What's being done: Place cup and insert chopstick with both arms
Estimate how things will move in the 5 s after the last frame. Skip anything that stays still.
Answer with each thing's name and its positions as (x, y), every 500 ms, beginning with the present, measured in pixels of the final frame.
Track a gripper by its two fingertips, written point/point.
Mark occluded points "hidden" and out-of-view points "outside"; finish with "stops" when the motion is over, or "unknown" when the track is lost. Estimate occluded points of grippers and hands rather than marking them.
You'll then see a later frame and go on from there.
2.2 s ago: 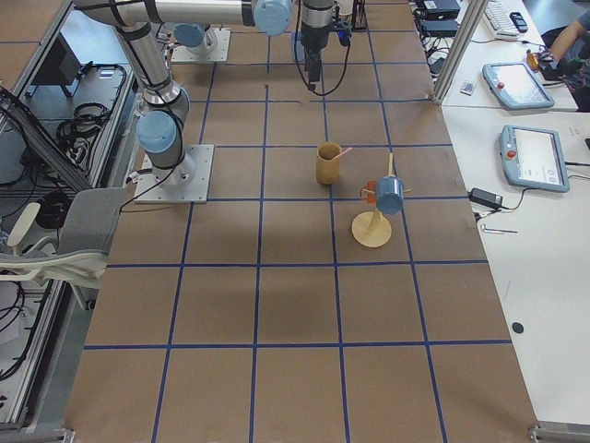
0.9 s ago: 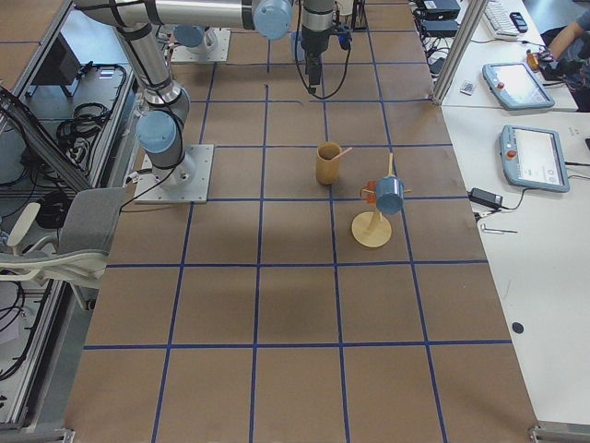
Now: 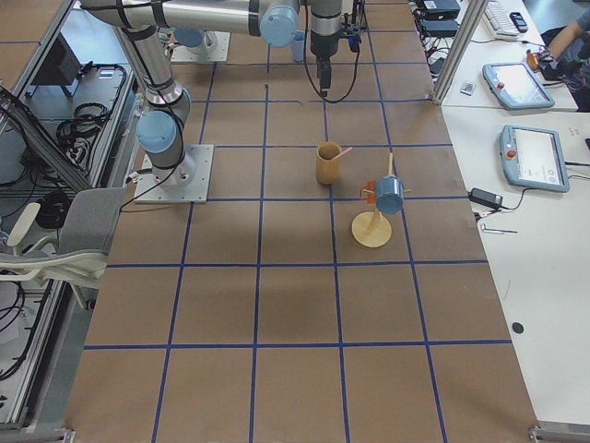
pink chopstick: (336, 157) (336, 157) (336, 157) (336, 157) (336, 157) (336, 157) (336, 157) (337, 156) (340, 153) (342, 151) (344, 143)
left gripper: outside outside outside (302, 13)/(302, 9) (302, 21)/(302, 16) (302, 28)/(302, 23) (300, 34)/(300, 29) (301, 38)/(301, 33) (307, 39)/(307, 34) (314, 39)/(314, 36) (321, 47)/(321, 44)
right gripper: (324, 96)/(324, 90) (332, 114)/(330, 109) (338, 133)/(334, 127) (338, 146)/(334, 141) (339, 152)/(334, 146) (341, 155)/(336, 150) (344, 154)/(341, 150) (348, 152)/(345, 148) (351, 147)/(349, 144) (355, 143)/(353, 140) (358, 133)/(356, 130)

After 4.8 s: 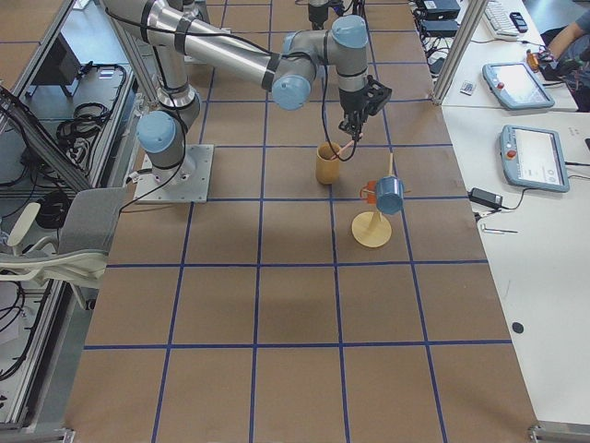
pink chopstick: (343, 150) (344, 136) (346, 122) (347, 109) (348, 99) (348, 89) (349, 80) (350, 71) (351, 63) (351, 68) (350, 81)
left gripper: (317, 40)/(317, 37) (326, 55)/(326, 52) (335, 70)/(335, 67) (340, 79)/(340, 77) outside outside outside outside outside outside outside
right gripper: (357, 140)/(355, 138) (359, 124)/(357, 122) (361, 108)/(359, 106) (362, 95)/(360, 92) (361, 85)/(359, 83) (360, 75)/(357, 73) (359, 65)/(356, 64) (358, 56)/(355, 54) (357, 47)/(354, 45) (353, 45)/(349, 42) (346, 47)/(341, 42)

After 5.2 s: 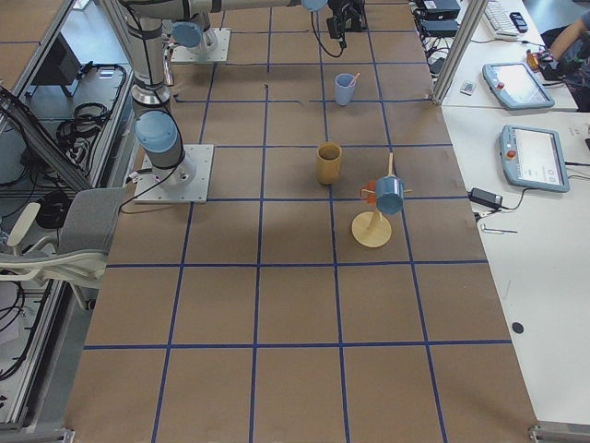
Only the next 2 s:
right gripper: (344, 48)/(337, 42) (333, 58)/(329, 52) (322, 68)/(321, 62) (317, 69)/(317, 64) (314, 67)/(314, 62)

